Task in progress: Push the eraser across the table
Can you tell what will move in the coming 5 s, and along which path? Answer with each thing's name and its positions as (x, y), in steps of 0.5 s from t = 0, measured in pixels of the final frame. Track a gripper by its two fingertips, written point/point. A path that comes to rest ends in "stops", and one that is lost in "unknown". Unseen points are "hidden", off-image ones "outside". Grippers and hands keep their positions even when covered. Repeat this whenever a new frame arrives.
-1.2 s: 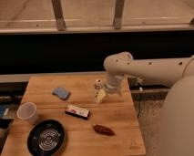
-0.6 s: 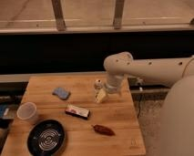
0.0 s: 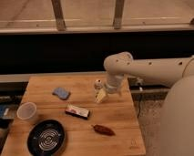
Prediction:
black eraser with white label: (78, 112) (78, 112) (78, 112) (78, 112) (78, 112) (78, 112) (78, 112) (74, 112) (67, 112) (59, 111) (50, 111)
robot's right gripper: (99, 104)/(117, 97) (100, 104)/(115, 98) (106, 102)/(110, 100) (102, 107)/(103, 107) (94, 112)/(95, 111) (94, 112)/(95, 112) (93, 114)/(94, 114) (90, 115)/(91, 115) (85, 116)/(86, 116) (72, 115)/(73, 114) (63, 115)/(64, 114)

